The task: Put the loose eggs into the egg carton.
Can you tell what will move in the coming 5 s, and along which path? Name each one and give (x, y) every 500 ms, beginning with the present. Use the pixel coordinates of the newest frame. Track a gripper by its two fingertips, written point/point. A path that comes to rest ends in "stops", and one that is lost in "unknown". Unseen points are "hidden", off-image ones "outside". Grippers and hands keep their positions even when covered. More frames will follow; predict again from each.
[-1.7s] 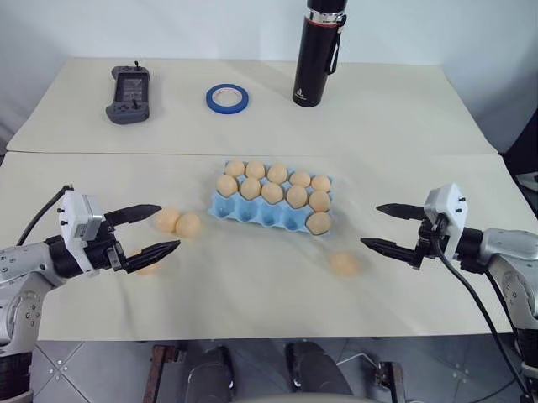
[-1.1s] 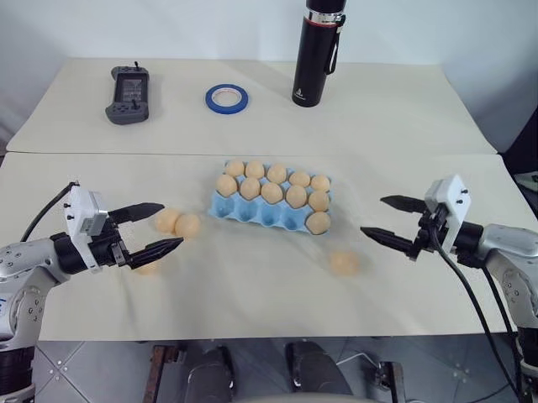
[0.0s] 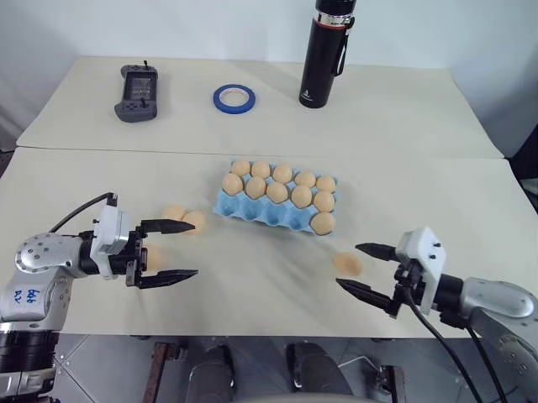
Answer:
brown egg: (348, 264) (331, 241) (314, 218) (297, 201) (290, 212) (292, 216) stops
brown egg: (149, 258) (147, 259) (145, 260) (143, 261) (141, 263) (141, 263) (143, 261) (145, 259) (146, 255) (160, 249) (174, 247)
left gripper: (196, 227)/(198, 271) (168, 222)/(179, 264) (141, 218)/(159, 257) (118, 216)/(142, 253) (110, 220)/(134, 256) (87, 216)/(120, 247) (83, 234)/(122, 257) (84, 257)/(129, 271) (117, 252)/(148, 261) (140, 252)/(154, 256) (142, 256)/(156, 263)
right gripper: (355, 246)/(335, 280) (338, 227)/(319, 254) (321, 208)/(302, 228) (304, 193)/(287, 208) (289, 194)/(272, 217) (301, 184)/(284, 218) (316, 193)/(306, 228) (331, 207)/(328, 242) stops

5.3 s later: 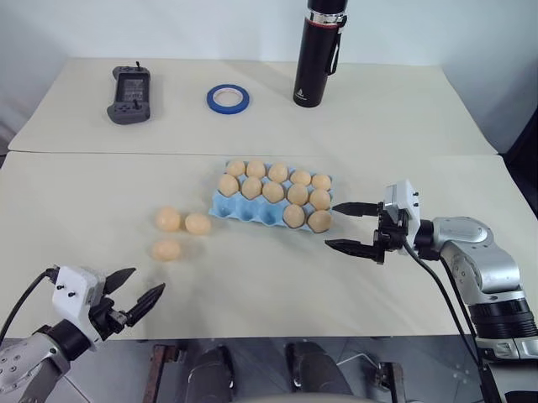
brown egg: (293, 216) (295, 216) (293, 216) (293, 216) (296, 215) (297, 215) (298, 215) (299, 215) (299, 215) (300, 215) (304, 217)
brown egg: (166, 250) (171, 252) (169, 257) (169, 253) (161, 232) (196, 214) (236, 213) (277, 212) (276, 212) (277, 213) (281, 213)
brown egg: (198, 224) (199, 226) (196, 227) (191, 237) (194, 232) (194, 231) (195, 232) (197, 233) (195, 233) (198, 233) (202, 234)
brown egg: (168, 219) (170, 219) (169, 221) (168, 220) (171, 218) hidden hidden hidden (175, 215) (178, 216) (181, 215)
left gripper: (136, 269)/(166, 284) (139, 240)/(175, 259) (155, 236)/(188, 254) (165, 239)/(187, 249) (161, 217)/(183, 233) (198, 194)/(216, 216) (240, 187)/(254, 215) (282, 180)/(292, 214) (198, 155)/(223, 189) (143, 215)/(179, 240) (150, 252)/(189, 270)
right gripper: (331, 208)/(324, 242) (332, 207)/(324, 240) (333, 208)/(324, 241) (334, 207)/(324, 239) (335, 205)/(324, 238) (340, 206)/(329, 240) (349, 209)/(334, 242) (357, 212)/(340, 245) (357, 208)/(342, 243) (354, 205)/(340, 241) (350, 204)/(339, 240)

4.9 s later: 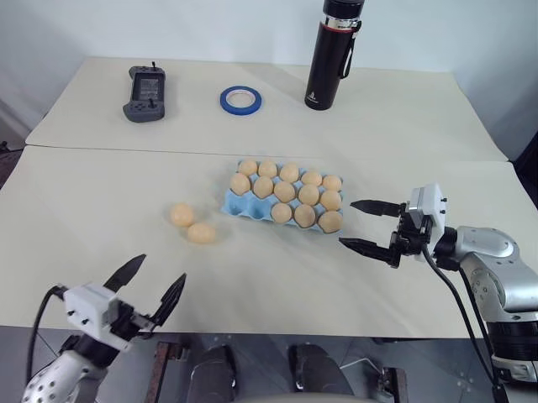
brown egg: (201, 233) (204, 237) (208, 241) (221, 234) (259, 197) (262, 207) stops
brown egg: (182, 215) (181, 216) (180, 217) (182, 216) (186, 216) (187, 216) (187, 216) (187, 216) (184, 217) (189, 215) (215, 189)
left gripper: (145, 254)/(186, 274) (169, 242)/(202, 258) (193, 231)/(218, 241) (220, 212)/(242, 223) (254, 171)/(281, 187) (249, 182)/(281, 204) (195, 218)/(229, 238) (149, 222)/(186, 236) (167, 204)/(199, 214) (188, 200)/(207, 207) (221, 173)/(236, 182)
right gripper: (350, 204)/(339, 239) (349, 206)/(338, 241) (348, 209)/(337, 243) (351, 209)/(338, 242) (353, 208)/(339, 240) (353, 208)/(339, 241) (352, 205)/(338, 239) (351, 204)/(338, 239) (344, 213)/(337, 251) stops

